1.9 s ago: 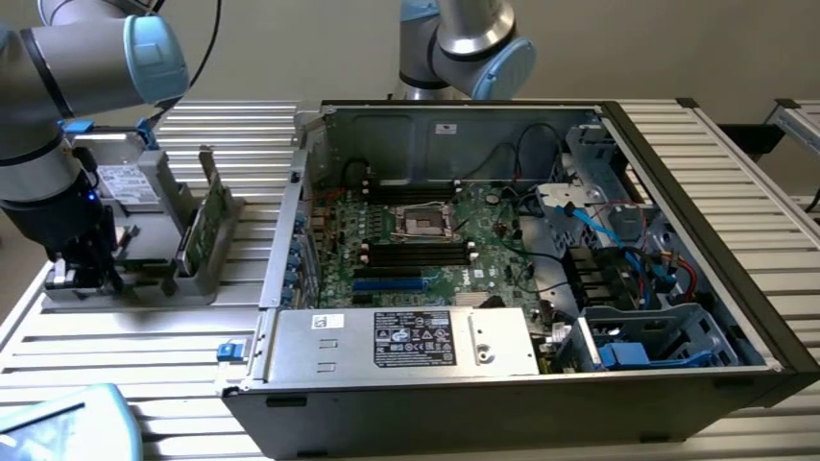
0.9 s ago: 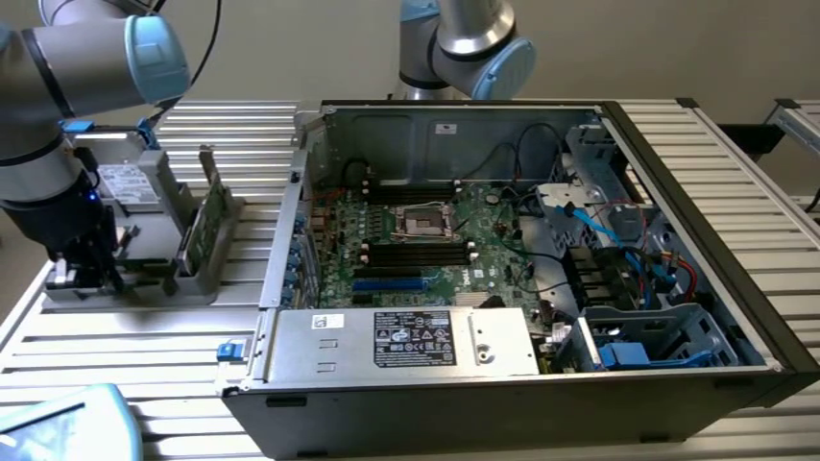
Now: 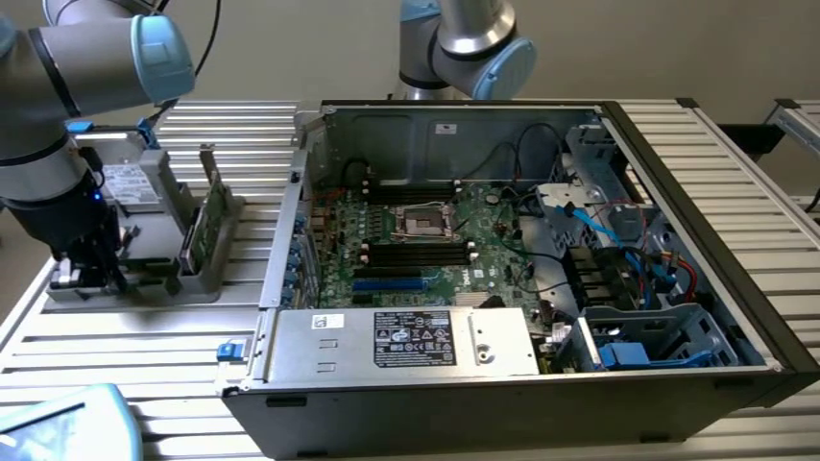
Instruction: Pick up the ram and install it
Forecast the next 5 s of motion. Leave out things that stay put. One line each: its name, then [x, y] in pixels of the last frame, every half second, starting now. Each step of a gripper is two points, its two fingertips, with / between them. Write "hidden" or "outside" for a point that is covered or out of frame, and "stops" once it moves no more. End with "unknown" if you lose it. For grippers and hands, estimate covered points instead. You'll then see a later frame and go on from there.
green RAM stick: [113, 287] [113, 286] [112, 285] [110, 283] [110, 281] [108, 278] [106, 276] [105, 275] [103, 273] [101, 270] [93, 261]
gripper: [114, 285]/[113, 288] [115, 285]/[114, 288] [114, 284]/[113, 287] [113, 282]/[112, 285] [112, 281]/[111, 284] [111, 279]/[110, 282] [110, 276]/[109, 279] [109, 274]/[108, 277] [109, 272]/[108, 275] [106, 267]/[105, 270] [100, 260]/[99, 263]

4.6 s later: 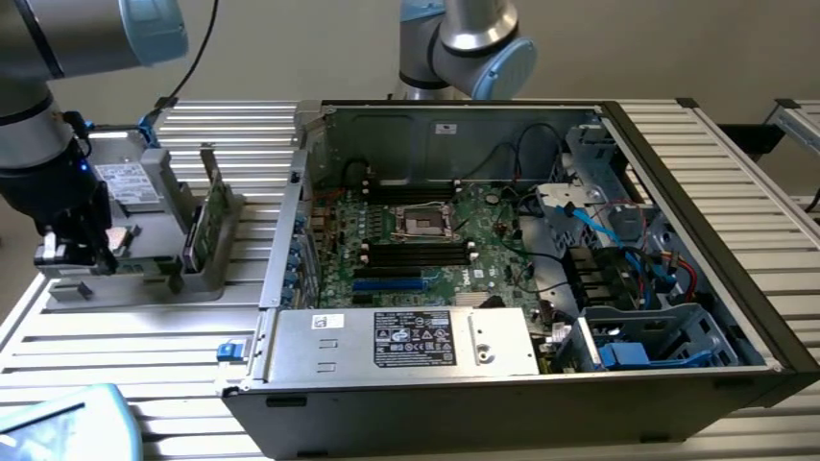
green RAM stick: [100, 269] [91, 259] [81, 247] [72, 234] [84, 227] [96, 219] [108, 211] [121, 204] [134, 195] [147, 185] [161, 175]
gripper: [105, 266]/[104, 269] [99, 258]/[97, 261] [89, 245]/[88, 248] [83, 232]/[82, 235] [90, 222]/[89, 225] [106, 215]/[105, 218] [118, 210]/[116, 213] [128, 202]/[127, 205] [142, 192]/[141, 195] [155, 180]/[154, 183] [170, 171]/[169, 174]

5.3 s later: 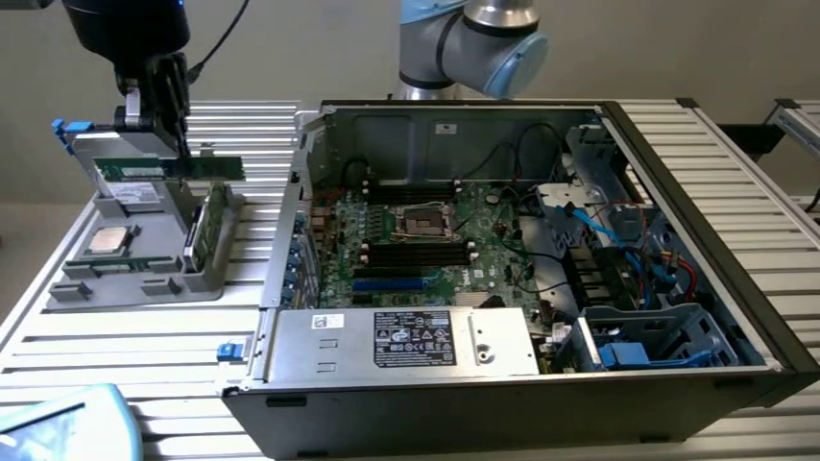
green RAM stick: [169, 169] [191, 166] [213, 165] [236, 164] [258, 164] [281, 163] [303, 163] [326, 163] [348, 163] [370, 163] [392, 163]
gripper: [181, 167]/[180, 170] [202, 164]/[201, 167] [224, 163]/[224, 166] [247, 163]/[246, 166] [269, 162]/[268, 165] [291, 162]/[291, 165] [313, 162]/[313, 165] [335, 161]/[336, 164] [359, 161]/[359, 164] [382, 161]/[382, 163] [405, 161]/[405, 163]

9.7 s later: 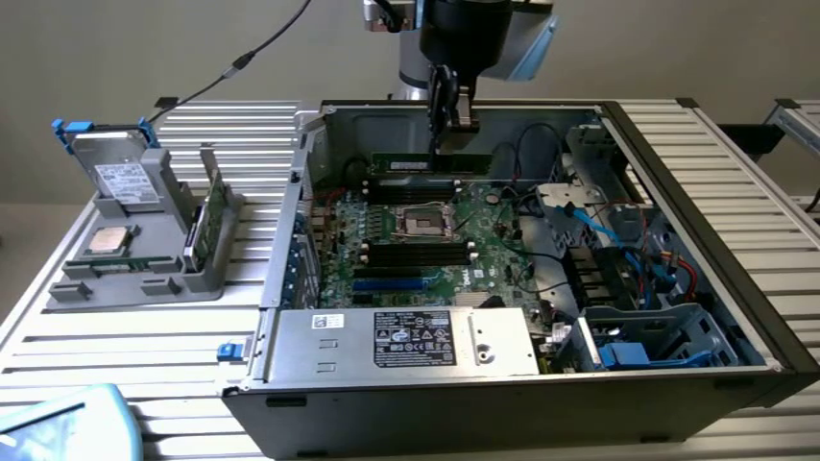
green RAM stick: [432, 164] [431, 164] [430, 164] [430, 169] [429, 174] [428, 179] [428, 184] [427, 190] [425, 195] [423, 199] [422, 204]
gripper: [438, 163]/[438, 165] [438, 163]/[438, 165] [438, 163]/[438, 165] [437, 165]/[438, 167] [436, 171]/[437, 174] [435, 177]/[436, 180] [435, 183]/[435, 186] [434, 189]/[434, 192] [433, 195]/[433, 197] [428, 200]/[429, 203] [428, 206]/[428, 208]

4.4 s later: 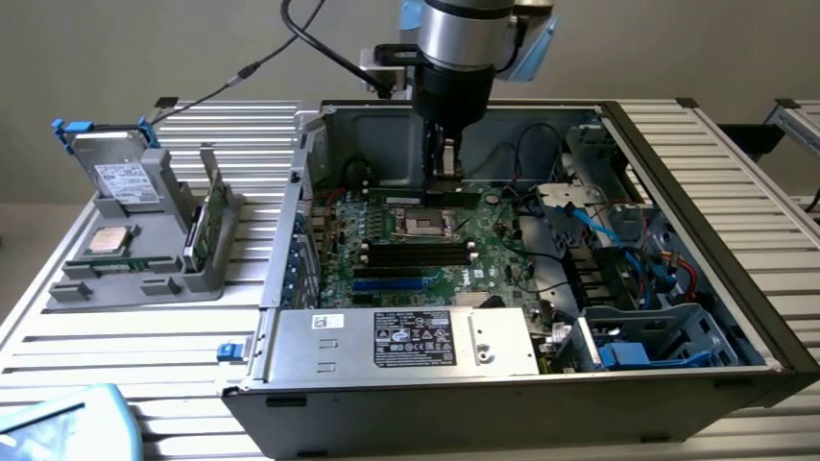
green RAM stick: [423, 199] [423, 203] [422, 208] [422, 213] [422, 218] [419, 223] [417, 227] [417, 232] [418, 236] [418, 240] [418, 243]
gripper: [429, 199]/[430, 202] [428, 205]/[428, 207] [428, 210]/[428, 213] [427, 215]/[428, 218] [427, 218]/[427, 221] [423, 222]/[424, 225] [421, 226]/[421, 229] [421, 230]/[422, 233] [422, 235]/[422, 237] [422, 239]/[423, 242] [425, 243]/[425, 246]

